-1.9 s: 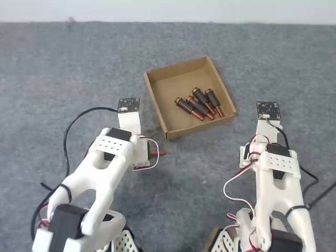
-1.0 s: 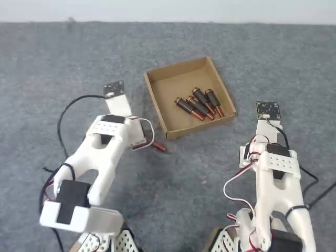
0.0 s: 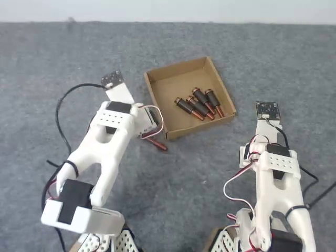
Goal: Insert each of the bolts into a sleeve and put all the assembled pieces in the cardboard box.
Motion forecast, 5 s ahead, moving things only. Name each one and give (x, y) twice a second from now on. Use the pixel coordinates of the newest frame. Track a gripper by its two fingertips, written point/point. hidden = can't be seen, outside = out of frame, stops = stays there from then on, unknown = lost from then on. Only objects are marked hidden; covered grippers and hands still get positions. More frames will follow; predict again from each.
copper bolt: (153, 141) (153, 141) (153, 141) (150, 142) (139, 146) (132, 144) (126, 141) stops
black sleeve: hidden hidden hidden hidden hidden hidden hidden (264, 88) (245, 78) (219, 90) (193, 108)
left gripper: (131, 134)/(146, 127) (133, 137)/(148, 129) (134, 141)/(149, 132) (136, 141)/(149, 134) (134, 138)/(142, 137) (129, 135)/(136, 135) (122, 133)/(130, 133) stops
right gripper: (251, 153)/(260, 153) (251, 153)/(260, 153) (251, 153)/(260, 153) (250, 153)/(260, 153) (250, 153)/(260, 153) (253, 142)/(262, 142) (256, 123)/(266, 123) (259, 91)/(269, 91) (239, 75)/(252, 74) (213, 87)/(226, 86) (187, 106)/(199, 103)

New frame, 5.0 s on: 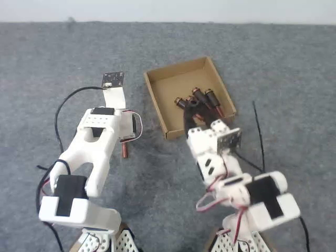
copper bolt: (125, 141) (125, 140) (125, 138) hidden (129, 98) (134, 99) (140, 103) (145, 108) (147, 108) (147, 111) (147, 112)
black sleeve: (193, 108) (185, 122) (166, 137) (165, 142) (164, 143) (164, 144) (163, 145) (161, 146) (160, 149) (160, 147) (159, 140)
left gripper: (121, 133)/(129, 132) (121, 132)/(129, 132) (121, 130)/(129, 130) (119, 105)/(126, 104) (125, 94)/(132, 93) (130, 93)/(138, 92) (136, 97)/(144, 97) (140, 104)/(148, 104) (142, 104)/(150, 104) (142, 107)/(150, 107) (142, 108)/(150, 109)
right gripper: (187, 106)/(199, 103) (178, 119)/(191, 115) (160, 136)/(172, 130) (158, 141)/(170, 135) (157, 142)/(169, 136) (157, 142)/(169, 136) (156, 144)/(168, 138) (155, 146)/(167, 139) (153, 148)/(165, 142) (153, 146)/(164, 141) (152, 139)/(164, 133)

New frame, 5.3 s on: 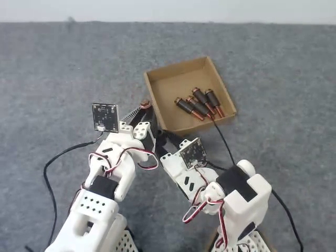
copper bolt: (146, 112) (149, 113) (149, 113) (150, 114) (156, 118) (158, 123) (160, 129) (162, 133) (163, 136) stops
left gripper: (142, 108)/(150, 108) (144, 109)/(153, 110) (145, 109)/(153, 110) (145, 109)/(154, 111) (151, 112)/(160, 114) (153, 120)/(162, 121) (155, 127)/(164, 129) (155, 131)/(171, 133) (152, 128)/(169, 132) (147, 119)/(163, 122) (119, 119)/(128, 120)

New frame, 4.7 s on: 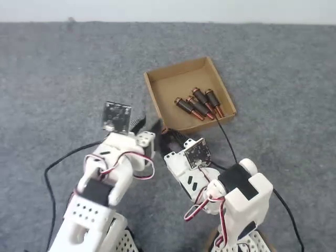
copper bolt: (164, 137) (163, 137) (168, 139) (182, 127) (197, 114) (211, 102) (216, 88) (216, 100) (212, 102) stops
black sleeve: (164, 137) (164, 137) (168, 139) (182, 126) (196, 114) (211, 101) (215, 85) (214, 95) (210, 97) stops
copper bolt in black sleeve: (188, 108) (188, 108) (188, 108) (188, 108) (188, 108) (188, 108) (188, 108) (183, 114) (181, 117) stops
copper bolt in black sleeve: (200, 108) (200, 108) (200, 108) (200, 108) (200, 108) (200, 108) (200, 108) (195, 112) stops
copper bolt in black sleeve: (203, 100) (203, 100) (203, 100) (203, 100) (203, 100) (203, 100) (203, 100) (197, 105) (195, 107) stops
copper bolt in black sleeve: (215, 102) (215, 102) (215, 102) (215, 102) (215, 102) (215, 102) (215, 102) (208, 105) stops
left gripper: (145, 116)/(160, 119) (102, 121)/(107, 121) (96, 130)/(100, 130) (98, 137)/(102, 137) (100, 143)/(104, 143) (102, 150)/(107, 150) stops
right gripper: (158, 136)/(170, 130) (158, 135)/(170, 130) (162, 138)/(174, 133) (176, 125)/(188, 121) (191, 113)/(202, 109) (205, 100)/(216, 97) (210, 81)/(220, 77) (210, 93)/(220, 89) (225, 97)/(236, 94) (231, 121)/(242, 119) (229, 149)/(237, 147)

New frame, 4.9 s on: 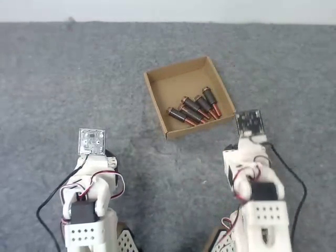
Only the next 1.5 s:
right gripper: (229, 147)/(237, 145) (229, 156)/(235, 154) (226, 166)/(232, 164) (226, 166)/(232, 164)

